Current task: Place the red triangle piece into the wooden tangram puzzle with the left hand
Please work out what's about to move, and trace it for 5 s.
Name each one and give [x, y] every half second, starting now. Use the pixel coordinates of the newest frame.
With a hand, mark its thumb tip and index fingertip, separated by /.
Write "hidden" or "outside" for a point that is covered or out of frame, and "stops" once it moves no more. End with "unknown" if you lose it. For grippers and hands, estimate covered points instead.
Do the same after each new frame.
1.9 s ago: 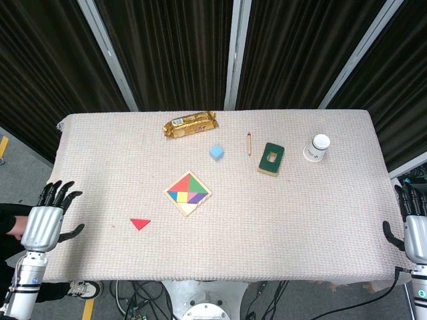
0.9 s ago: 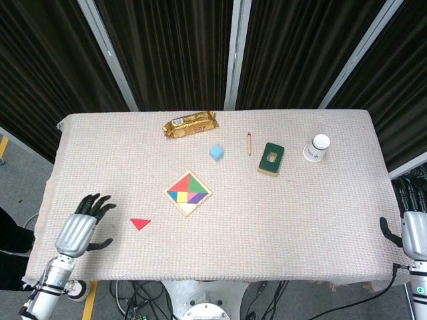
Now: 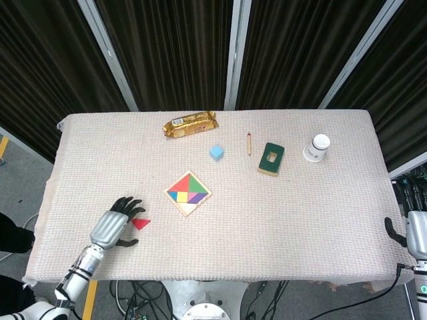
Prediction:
red triangle piece: [140, 223] [140, 223] [140, 223] [140, 223] [140, 223] [141, 222] [155, 211] [171, 208] [180, 208] [181, 207] [185, 206]
left robot hand: [138, 241]/[145, 210] [138, 234]/[143, 209] [140, 232]/[144, 211] [141, 231]/[144, 214] [141, 230]/[141, 217] [142, 229]/[143, 217] [155, 219]/[157, 207] [172, 215]/[173, 202] [181, 215]/[182, 203] [183, 214]/[183, 201] [187, 213]/[186, 201]

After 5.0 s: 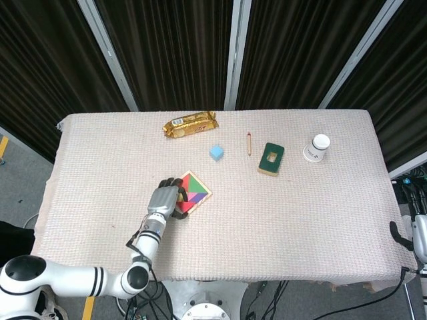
left robot hand: [187, 213]/[186, 201] [187, 211]/[185, 199] [188, 213]/[187, 201] [190, 214]/[189, 202] [190, 214]/[190, 199] [195, 213]/[196, 193] [198, 210]/[199, 187] [198, 208]/[199, 185] [194, 206]/[194, 183] [192, 204]/[192, 180] [173, 208]/[174, 180]
right robot hand: [392, 222]/[404, 185] [394, 223]/[405, 185] [394, 223]/[405, 185] [394, 223]/[405, 185] [394, 223]/[405, 185] [394, 223]/[405, 186] [397, 224]/[411, 187] [398, 223]/[412, 187] [399, 223]/[413, 187] [397, 223]/[411, 187] [391, 224]/[402, 187]

